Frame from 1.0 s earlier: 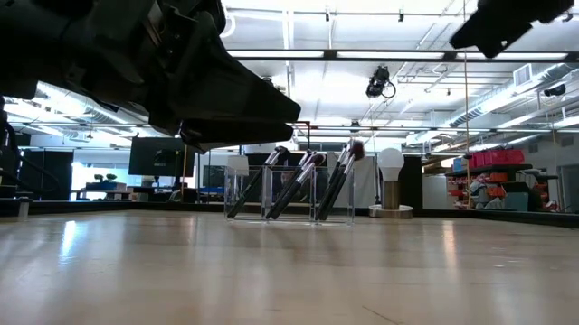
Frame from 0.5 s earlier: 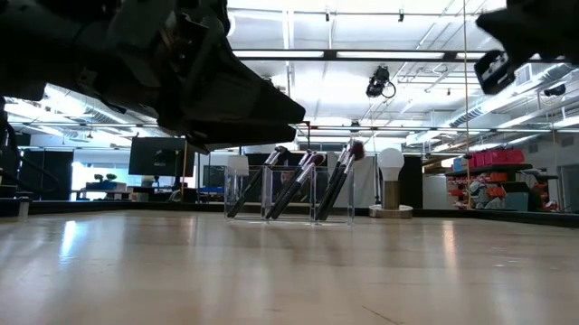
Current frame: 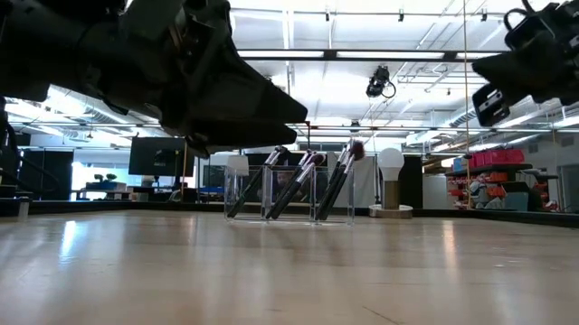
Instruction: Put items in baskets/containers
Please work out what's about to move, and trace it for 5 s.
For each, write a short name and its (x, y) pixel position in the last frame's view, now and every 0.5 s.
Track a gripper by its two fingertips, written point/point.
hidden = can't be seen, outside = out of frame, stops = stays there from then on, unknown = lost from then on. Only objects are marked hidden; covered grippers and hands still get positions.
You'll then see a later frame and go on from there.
robot's left gripper: (296, 139)/(305, 120) (279, 72)/(280, 45) (196, 60)/(191, 40) (167, 52)/(166, 51) (157, 22)/(157, 22) (151, 37)/(151, 37) (148, 59)/(148, 59) (150, 76)/(150, 76) (156, 98)/(154, 96) (156, 96)/(155, 94) (152, 84)/(150, 82)
robot's right gripper: (475, 69)/(474, 69) (470, 101)/(470, 101) (461, 121)/(460, 122) (462, 120)/(460, 122) (470, 79)/(468, 82) (471, 73)/(468, 76) stops

